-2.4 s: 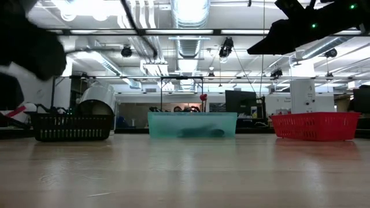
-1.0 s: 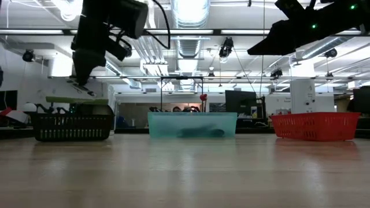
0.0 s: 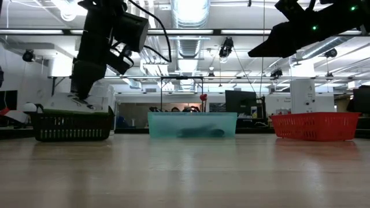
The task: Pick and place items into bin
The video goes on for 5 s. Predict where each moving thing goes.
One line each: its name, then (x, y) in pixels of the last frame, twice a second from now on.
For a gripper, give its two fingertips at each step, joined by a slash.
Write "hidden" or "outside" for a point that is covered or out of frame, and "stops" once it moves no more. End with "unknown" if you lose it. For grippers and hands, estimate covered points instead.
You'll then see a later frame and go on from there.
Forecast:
white and green carton: (77, 104) (76, 107) (74, 114) (73, 128) stops
robot's left gripper: (83, 97)/(83, 97) (84, 99)/(84, 99) (79, 102)/(79, 103) (84, 100)/(82, 103) (160, 66)/(159, 64) (140, 48)/(140, 48) (117, 38)/(117, 38) (106, 44)/(106, 44) (99, 56)/(99, 56) (92, 58)/(92, 58) (92, 58)/(92, 58)
robot's right gripper: (247, 56)/(250, 55) (247, 56)/(250, 55) (247, 55)/(250, 54) (245, 47)/(248, 46) (244, 44)/(248, 43) (241, 44)/(245, 43) (233, 46)/(237, 44) (232, 48)/(237, 46) (233, 52)/(237, 50) (241, 57)/(242, 58) (274, 52)/(274, 52)

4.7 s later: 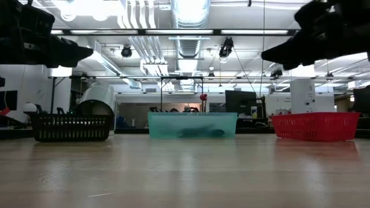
robot's right gripper: (258, 57)/(257, 58) (279, 49)/(279, 49) (287, 57)/(287, 57) stops

